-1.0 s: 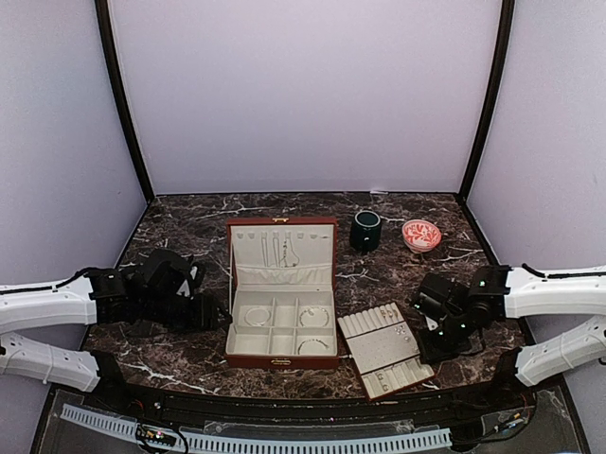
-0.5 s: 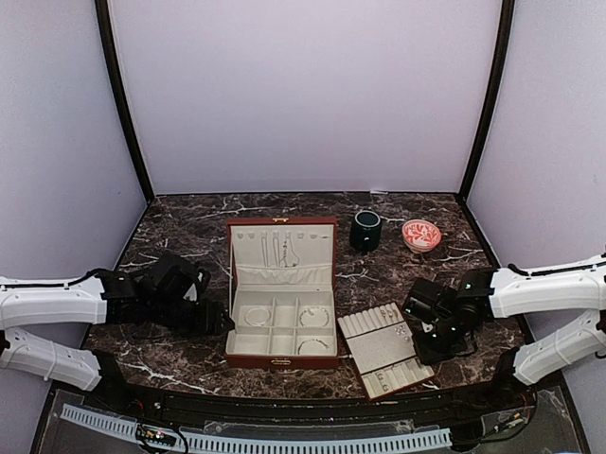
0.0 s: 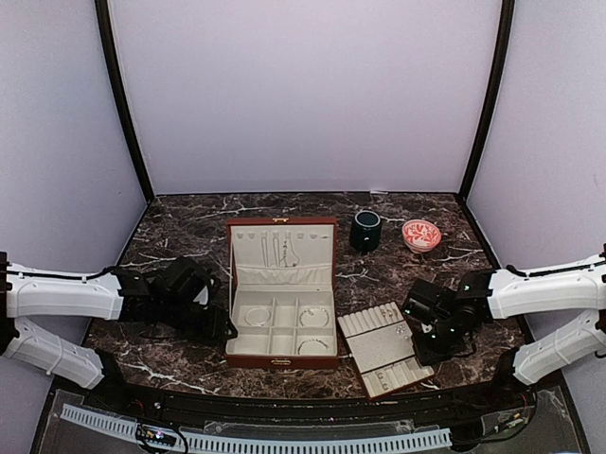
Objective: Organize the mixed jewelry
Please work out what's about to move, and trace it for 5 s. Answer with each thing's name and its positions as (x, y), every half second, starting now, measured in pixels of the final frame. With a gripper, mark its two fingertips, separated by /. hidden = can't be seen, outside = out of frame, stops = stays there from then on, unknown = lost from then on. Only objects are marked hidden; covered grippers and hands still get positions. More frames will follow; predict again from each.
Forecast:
red-brown jewelry box: (281, 295) (279, 297) (264, 279) (262, 262) (289, 281) stops
cream jewelry tray: (385, 350) (385, 345) (378, 334) (350, 336) (323, 334) (296, 320) (280, 308) (279, 297) (278, 298) (276, 301) (274, 302)
robot's left gripper: (218, 334)/(236, 333) (222, 327)/(227, 327) (208, 305)/(211, 305) (209, 278)/(212, 279) (235, 284)/(239, 287) (208, 253)/(226, 261) (170, 232)/(193, 234) (168, 231)/(191, 233) stops
robot's right gripper: (423, 359)/(427, 358) (423, 357)/(425, 357) (420, 346)/(421, 346) (394, 340)/(396, 339) (373, 334)/(374, 333) (344, 317)/(346, 316) (326, 293)/(327, 292) (321, 285)/(322, 284) (320, 289)/(321, 288) (314, 294)/(315, 293) (299, 291)/(310, 281)

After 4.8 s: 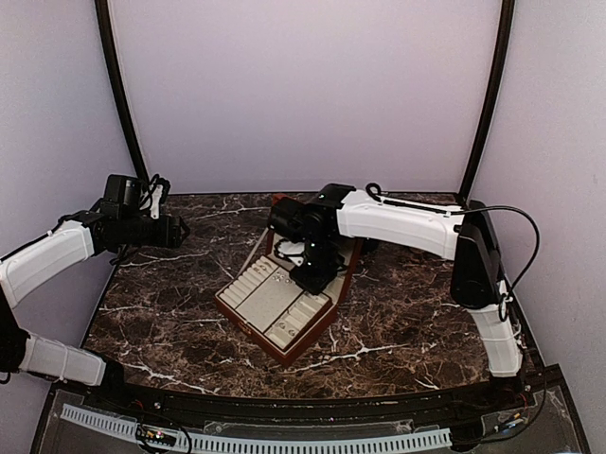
red-brown jewelry box: (289, 281) (289, 281) (289, 281) (287, 282) (280, 296) (275, 305) stops
robot's left gripper: (165, 230)/(189, 231) (163, 229)/(187, 230) (159, 224)/(183, 226) (152, 219)/(177, 221) (152, 220)/(177, 221) (181, 266)/(200, 261) (199, 285)/(214, 278) (204, 297)/(221, 291) (204, 298)/(221, 291) (194, 261)/(215, 256) (177, 231)/(199, 225)
robot's right gripper: (311, 294)/(315, 290) (290, 277)/(306, 264) (318, 177)/(352, 170) (359, 218)/(390, 217) (298, 275)/(326, 258) (319, 282)/(352, 278) (314, 307)/(346, 314) (312, 315)/(343, 324) (310, 316)/(341, 326) (320, 286)/(357, 289) (386, 228)/(419, 233)

